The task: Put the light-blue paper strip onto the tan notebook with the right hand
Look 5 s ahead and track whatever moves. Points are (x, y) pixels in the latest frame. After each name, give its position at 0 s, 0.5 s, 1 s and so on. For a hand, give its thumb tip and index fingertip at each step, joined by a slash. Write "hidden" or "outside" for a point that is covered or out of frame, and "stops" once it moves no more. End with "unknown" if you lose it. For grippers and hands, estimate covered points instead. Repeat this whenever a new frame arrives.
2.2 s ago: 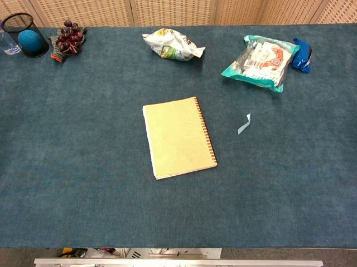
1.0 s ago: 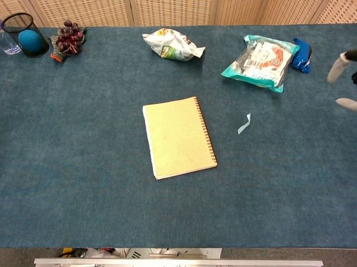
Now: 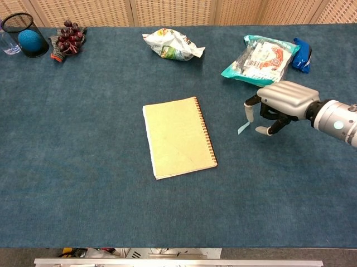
light-blue paper strip: (245, 125) (245, 125) (245, 125) (246, 127) (237, 125) (221, 122) (191, 125) (181, 129) (185, 131) (188, 132) (190, 134)
right robot hand: (257, 129)/(251, 121) (247, 130)/(242, 122) (244, 131)/(239, 124) (244, 130)/(243, 127) (236, 127)/(235, 124) (221, 124)/(220, 121) (190, 126)/(189, 124) (179, 131)/(178, 128) (181, 133)/(178, 126) (187, 136)/(183, 128) (190, 146)/(183, 129)

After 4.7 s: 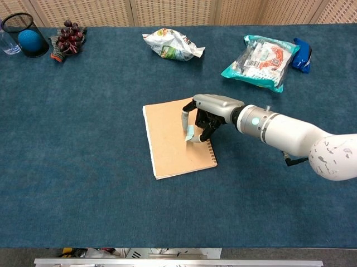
right robot hand: (189, 139)/(185, 131) (192, 144)/(183, 128) (199, 123)/(190, 125) (201, 112)/(191, 125) (198, 114)/(189, 127) (198, 115)/(189, 128) (201, 115)/(192, 129) (201, 118)/(193, 133) (202, 120)/(193, 134) (202, 116)/(193, 130) (201, 114)/(192, 128)

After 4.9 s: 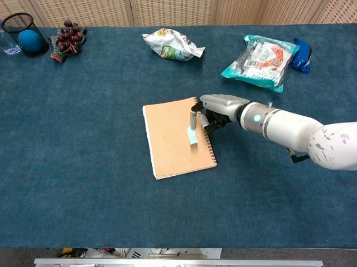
right robot hand: (201, 115)/(193, 129) (199, 114)/(190, 128) (196, 113)/(187, 126) (195, 113)/(186, 126) (197, 114)/(188, 128) (197, 112)/(188, 125) (198, 112)/(189, 126) (197, 114)/(189, 128) (194, 114)/(186, 128) (194, 111)/(185, 125) (202, 93)/(192, 106)

